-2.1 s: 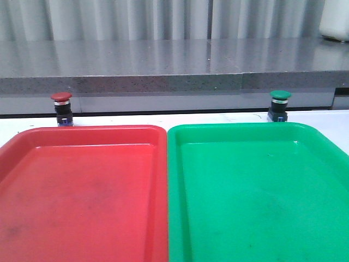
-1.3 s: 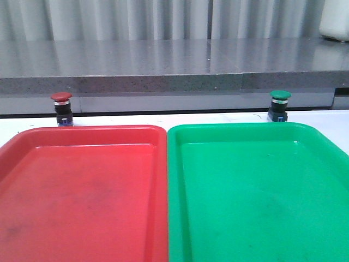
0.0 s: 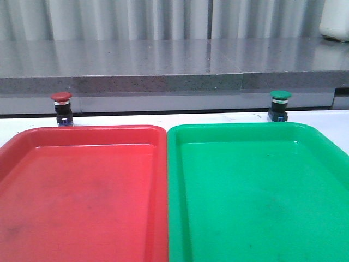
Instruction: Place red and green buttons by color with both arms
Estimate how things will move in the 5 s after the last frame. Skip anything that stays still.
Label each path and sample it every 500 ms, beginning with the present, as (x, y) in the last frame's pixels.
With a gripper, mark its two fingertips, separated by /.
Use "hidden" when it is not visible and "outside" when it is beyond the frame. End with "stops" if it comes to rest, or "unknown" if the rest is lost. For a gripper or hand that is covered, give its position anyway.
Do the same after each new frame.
red push button: (63, 110) (63, 110) (63, 110) (63, 110) (63, 110) (63, 110) (63, 110) (64, 110) (64, 105) (54, 83) (44, 62)
left gripper: outside outside outside outside outside (8, 76)/(55, 74) (32, 96)/(73, 94) (50, 109)/(83, 109) (55, 108)/(78, 107) (44, 85)/(68, 83) (34, 61)/(59, 59)

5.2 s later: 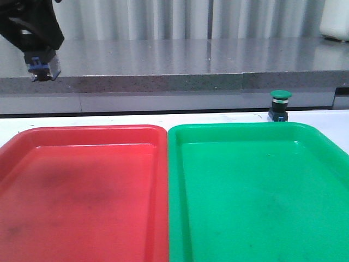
red push button: (40, 54) (44, 121) (53, 162) (56, 169) stops
left gripper: (29, 53)/(56, 50) (31, 122)/(60, 120) (44, 165)/(72, 164) (37, 163)/(83, 166) outside outside outside outside outside outside outside
right gripper: outside outside outside outside outside outside outside outside outside (344, 55)/(348, 45) (306, 72)/(333, 62)

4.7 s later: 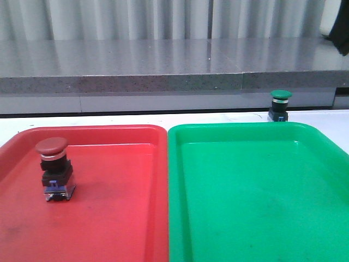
green push button: (279, 107) (279, 107) (279, 107) (280, 104) (279, 66) (284, 82) (276, 150) (274, 166) stops
right gripper: (344, 55)/(348, 45) (279, 85)/(322, 75) (261, 120)/(295, 112) (267, 108)/(287, 103) (266, 68)/(284, 63) (266, 83)/(290, 76) (260, 153)/(282, 147) (257, 164)/(284, 155) (260, 140)/(303, 118) outside outside

